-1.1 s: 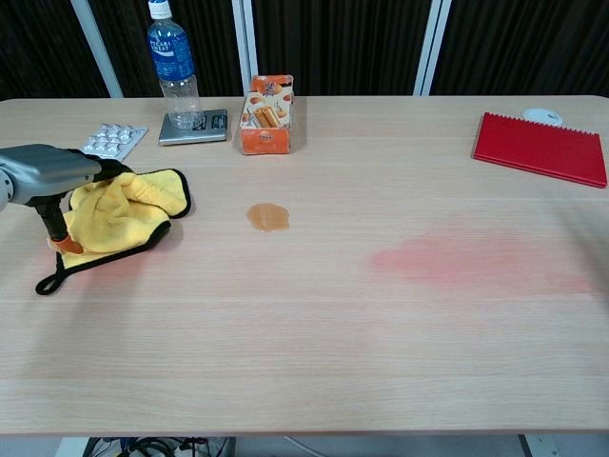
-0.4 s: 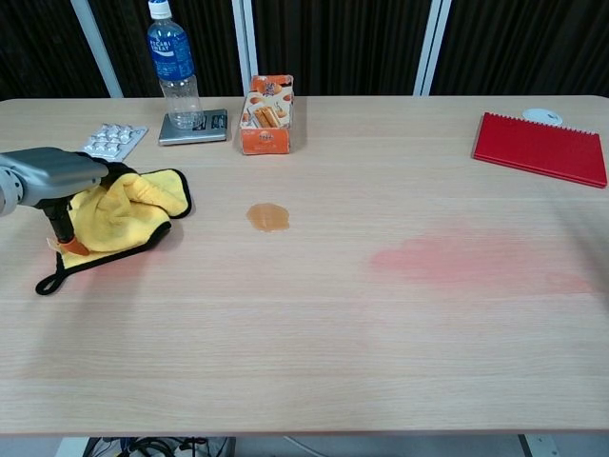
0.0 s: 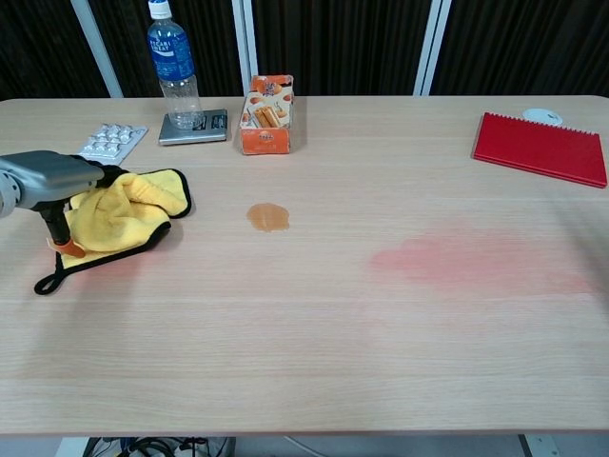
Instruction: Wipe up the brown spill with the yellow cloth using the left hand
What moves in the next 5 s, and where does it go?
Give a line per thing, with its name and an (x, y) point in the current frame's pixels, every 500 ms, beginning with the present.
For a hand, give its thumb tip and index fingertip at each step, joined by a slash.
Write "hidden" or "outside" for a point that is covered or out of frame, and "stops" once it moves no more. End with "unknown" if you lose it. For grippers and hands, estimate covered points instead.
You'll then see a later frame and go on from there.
yellow cloth with black trim: (120, 216) (112, 212) (138, 182) (234, 177) (270, 200) (250, 208) (185, 181) (201, 162) (271, 193) (247, 197) (181, 182)
left robot hand: (84, 255)/(130, 182) (84, 228)/(115, 184) (107, 201)/(138, 155) (207, 197)/(235, 148) (243, 212)/(273, 170) (223, 216)/(255, 180) (159, 191)/(191, 153) (176, 175)/(205, 134) (247, 201)/(276, 164) (222, 208)/(252, 173) (156, 191)/(185, 158)

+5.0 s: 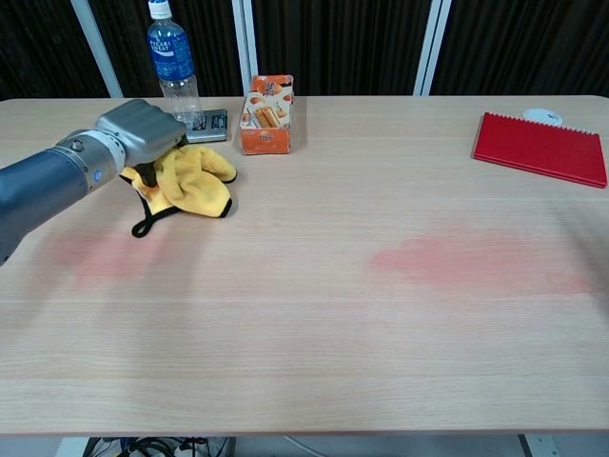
yellow cloth with black trim: (181, 182) (214, 193) (268, 221) (225, 215) (191, 196) (227, 193) (264, 197) (201, 183) (129, 175) (107, 208) (86, 249)
left robot hand: (156, 191)/(185, 158) (187, 209)/(217, 172) (235, 240)/(266, 201) (193, 231)/(226, 192) (164, 209)/(194, 172) (202, 209)/(230, 172) (236, 214)/(264, 177) (176, 197)/(203, 160) (102, 188)/(132, 145) (61, 210)/(106, 144) (27, 234)/(83, 144)

